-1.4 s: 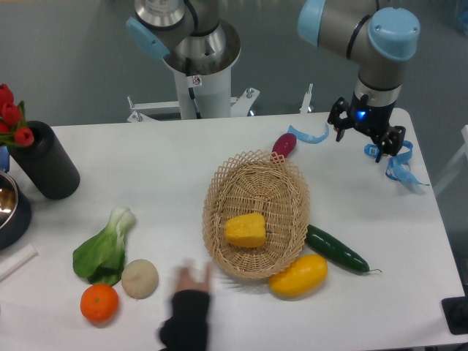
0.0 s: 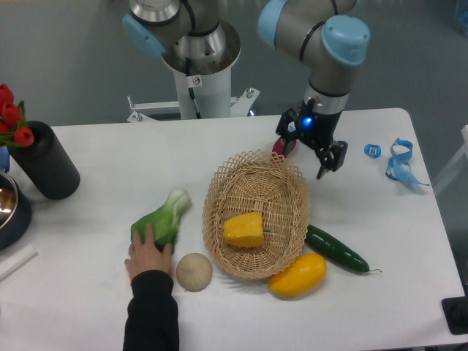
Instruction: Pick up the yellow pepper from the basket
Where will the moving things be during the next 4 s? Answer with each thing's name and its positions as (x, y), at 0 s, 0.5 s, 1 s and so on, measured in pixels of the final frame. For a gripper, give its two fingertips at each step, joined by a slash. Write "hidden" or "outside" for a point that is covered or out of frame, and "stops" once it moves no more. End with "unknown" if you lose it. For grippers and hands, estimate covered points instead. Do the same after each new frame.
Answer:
yellow pepper: (245, 230) (245, 230) (245, 230) (245, 230) (243, 231) (248, 230) (263, 228) (311, 219) (345, 181)
gripper: (319, 174)/(286, 152) (291, 213)/(264, 186) (265, 245)/(244, 214) (252, 244)/(235, 212) (248, 242)/(232, 210) (246, 242)/(235, 221) (270, 235)/(254, 221) (321, 229)/(301, 220) (354, 184)/(332, 176)

